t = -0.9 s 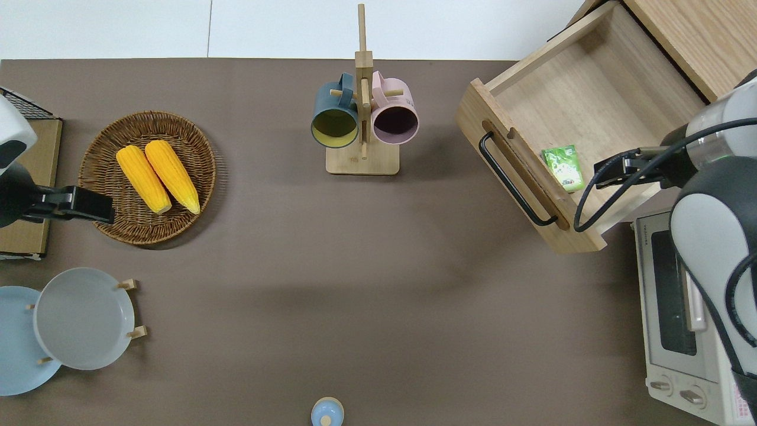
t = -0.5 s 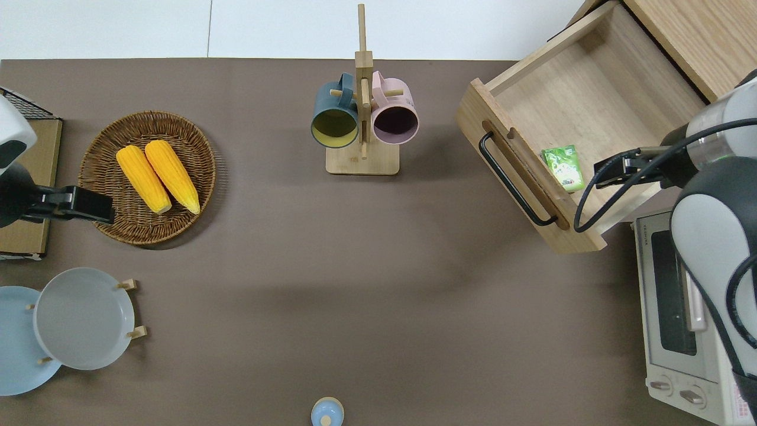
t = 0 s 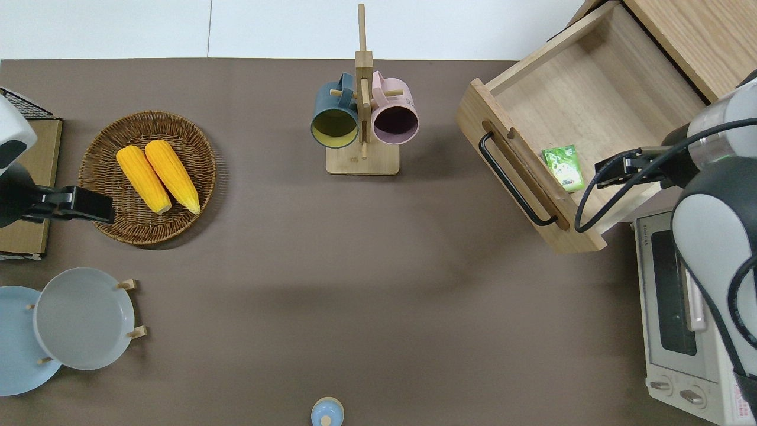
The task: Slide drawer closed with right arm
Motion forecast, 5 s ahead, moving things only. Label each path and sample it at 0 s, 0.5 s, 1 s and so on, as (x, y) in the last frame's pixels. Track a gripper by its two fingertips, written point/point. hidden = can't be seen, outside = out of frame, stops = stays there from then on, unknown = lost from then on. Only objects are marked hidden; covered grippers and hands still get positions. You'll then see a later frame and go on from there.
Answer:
right gripper: (595, 167)/(597, 182) (623, 164)/(625, 178) (630, 176)/(633, 192) (625, 186)/(627, 201) (601, 199)/(604, 214) (535, 204)/(538, 219) (504, 205)/(510, 218) (495, 199)/(503, 212) (489, 191)/(498, 203) (504, 177)/(514, 189) (519, 167)/(529, 179)

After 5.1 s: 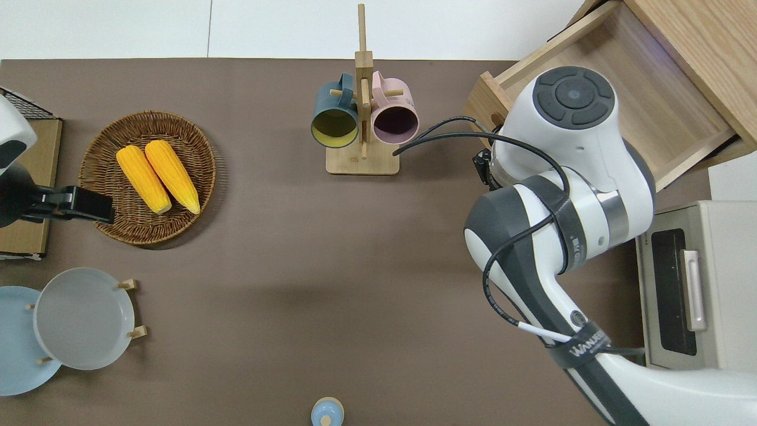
wooden drawer with black handle: (606, 117) (643, 92) (680, 66) (707, 47) (717, 39) stops
right gripper: (523, 164)/(532, 176) (561, 138)/(571, 150) (600, 112)/(609, 124) (627, 94)/(637, 106) (638, 87)/(647, 99) (638, 86)/(647, 98) (612, 96)/(620, 108) (579, 108)/(586, 121) (590, 151)/(594, 165) (621, 169)/(623, 184) (620, 173)/(622, 189)

